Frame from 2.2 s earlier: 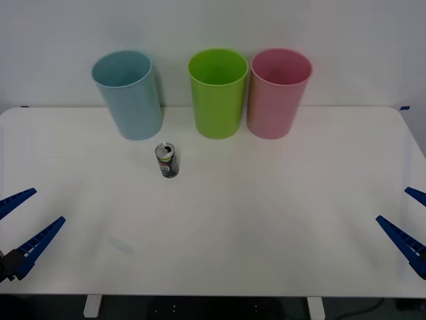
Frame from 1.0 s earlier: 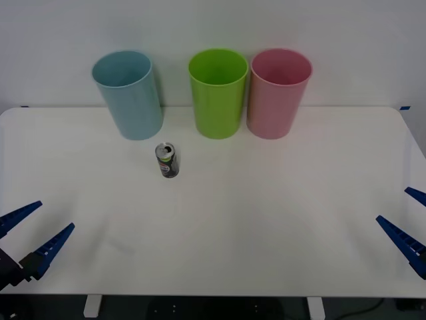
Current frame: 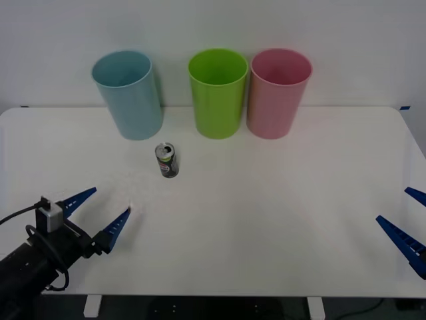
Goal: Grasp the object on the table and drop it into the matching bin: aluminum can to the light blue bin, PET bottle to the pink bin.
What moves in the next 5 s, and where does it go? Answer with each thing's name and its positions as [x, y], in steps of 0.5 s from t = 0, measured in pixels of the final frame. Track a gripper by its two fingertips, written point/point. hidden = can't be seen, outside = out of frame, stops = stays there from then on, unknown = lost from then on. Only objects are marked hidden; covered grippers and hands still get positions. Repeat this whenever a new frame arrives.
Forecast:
black aluminum soda can: [167, 161] [167, 161] [167, 161] [167, 161] [167, 161] [167, 161] [166, 160] [165, 159] [157, 152] [150, 145] [140, 133]
robot's left gripper: [127, 208]/[95, 190] [142, 195]/[113, 179] [153, 184]/[125, 171] [168, 175]/[140, 164] [177, 167]/[149, 157] [186, 159]/[157, 149] [185, 158]/[156, 148] [177, 155]/[164, 151] [172, 153]/[170, 153] [162, 143]/[159, 142] [145, 126]/[143, 125]

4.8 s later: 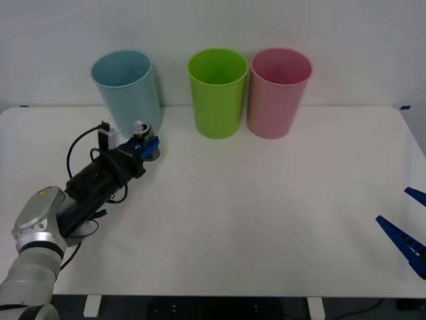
black aluminum soda can: [146, 141] [132, 120] [117, 84] [104, 47] [104, 35] [107, 31] [111, 31] hidden hidden hidden hidden
robot's left gripper: [151, 134]/[149, 134] [139, 111]/[136, 110] [125, 74]/[122, 74] [108, 38]/[106, 39] [108, 29]/[106, 29] [110, 24]/[107, 24] [118, 25]/[106, 25] [135, 27]/[97, 27] [131, 31]/[96, 33] [121, 46]/[88, 48] [99, 86]/[69, 80]

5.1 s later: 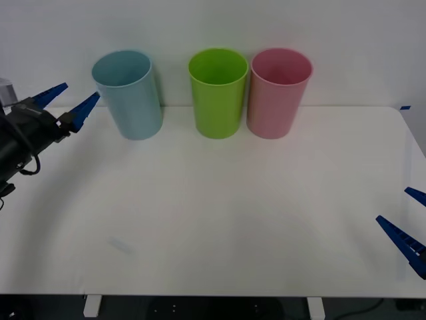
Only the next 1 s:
robot's left gripper: [95, 92]/[66, 84] [66, 139]/[37, 119] [52, 176]/[24, 149]

